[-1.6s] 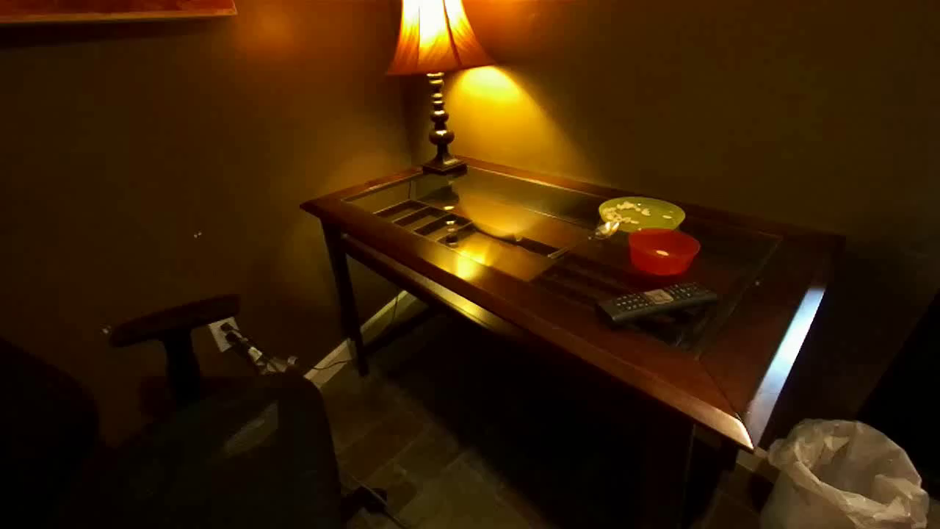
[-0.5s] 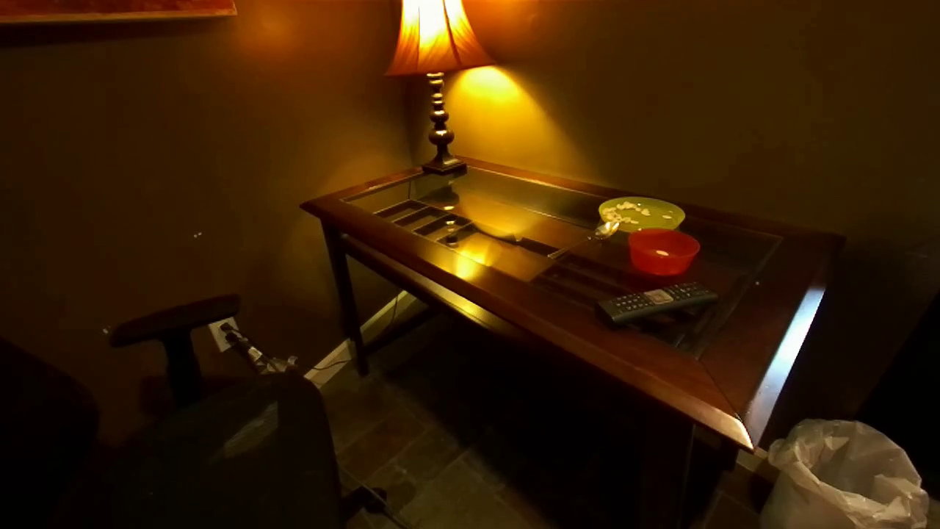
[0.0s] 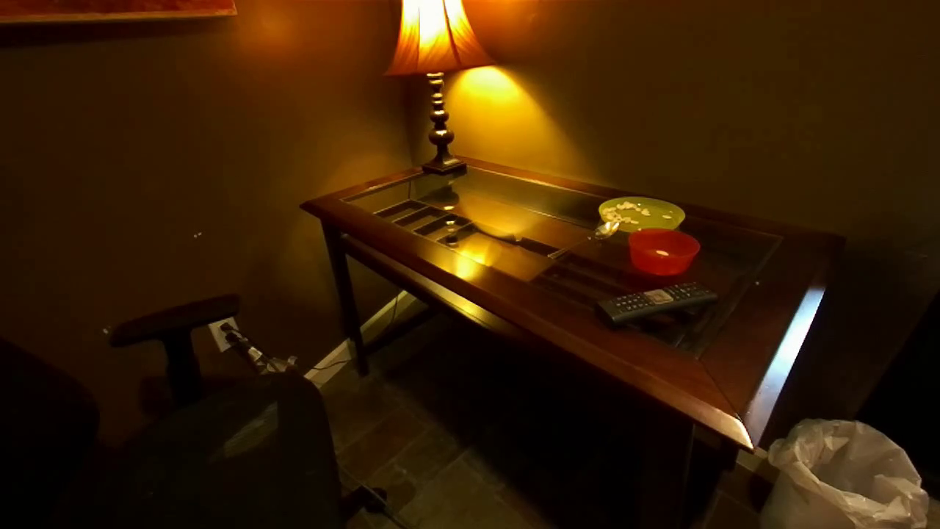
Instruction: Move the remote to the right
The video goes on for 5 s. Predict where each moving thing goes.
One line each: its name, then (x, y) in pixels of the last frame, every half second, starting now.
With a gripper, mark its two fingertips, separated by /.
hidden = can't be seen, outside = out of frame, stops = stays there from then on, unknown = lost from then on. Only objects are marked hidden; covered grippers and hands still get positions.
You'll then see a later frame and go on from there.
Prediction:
gripper: outside outside outside outside outside outside outside outside outside/(928, 46) (790, 97)/(752, 103) (716, 156)/(679, 167)

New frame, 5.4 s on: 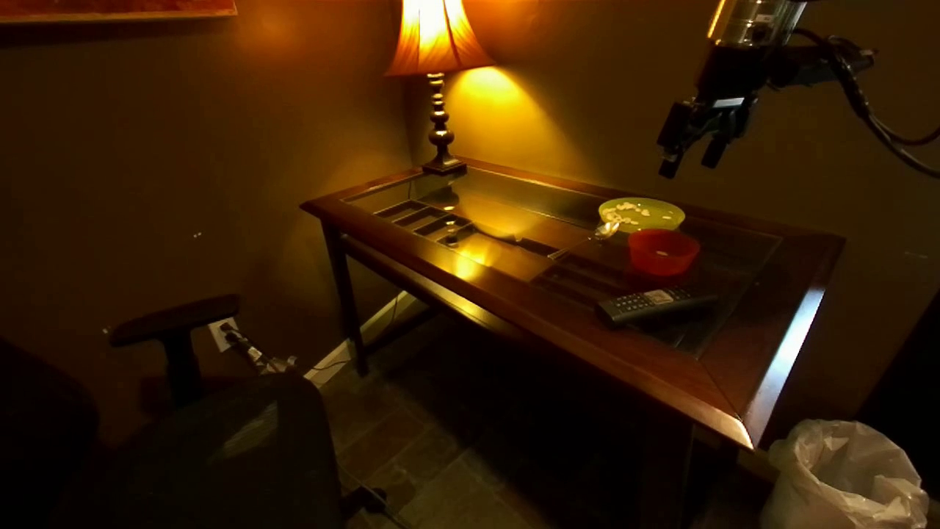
black remote control: (656, 303) (656, 303) (656, 303) (656, 303) (656, 303) (656, 303) (656, 303) (658, 304) (662, 306) (682, 313) (704, 263)
gripper: (707, 166)/(668, 176) (710, 172)/(673, 184) (721, 208)/(707, 231) (707, 231)/(718, 259) (704, 236)/(717, 265) (681, 247)/(702, 278) (652, 278)/(680, 313) (634, 288)/(663, 323) (632, 300)/(651, 324) (652, 309)/(669, 327) (680, 264)/(694, 277)

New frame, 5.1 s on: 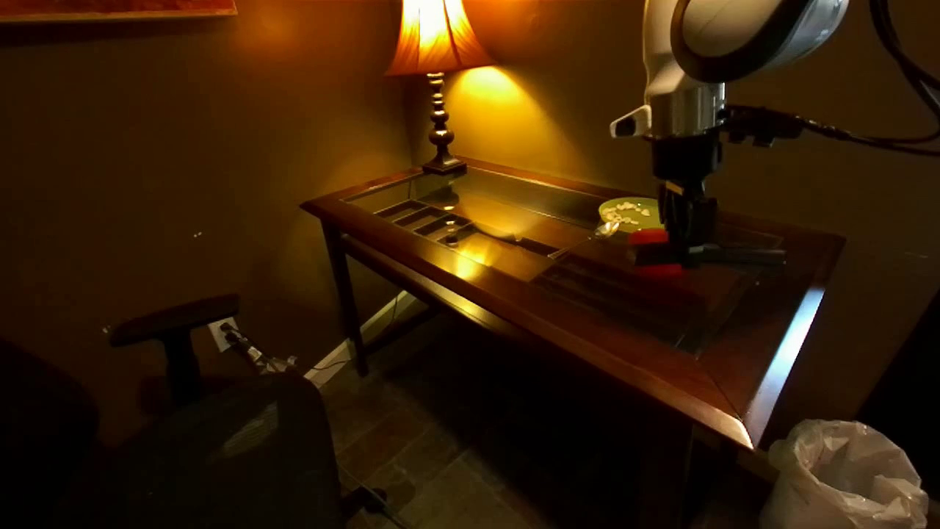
black remote control: (707, 256) (696, 223) (699, 219) (712, 220) (720, 219) (715, 231) (703, 237) (689, 240) (679, 242) stops
red plastic bowl: (664, 251) (664, 251) (664, 251) (664, 251) (664, 251) (664, 251) (661, 255) (665, 262) (677, 266) stops
gripper: (678, 255)/(691, 267) (671, 231)/(680, 241) (672, 224)/(677, 233) (697, 220)/(691, 228) (714, 216)/(701, 223) (708, 228)/(693, 237) (697, 231)/(684, 242) (679, 236)/(668, 248) (669, 237)/(661, 250) (668, 235)/(662, 248) (654, 238)/(650, 250)

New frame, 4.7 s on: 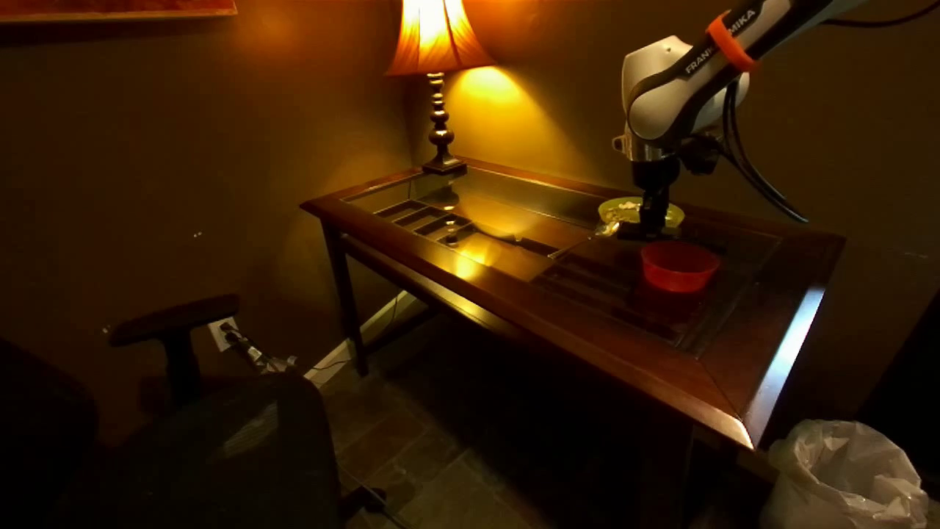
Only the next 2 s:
gripper: (661, 235)/(656, 247) (654, 242)/(651, 254) (648, 240)/(646, 254) (637, 220)/(635, 241) (675, 186)/(662, 198)

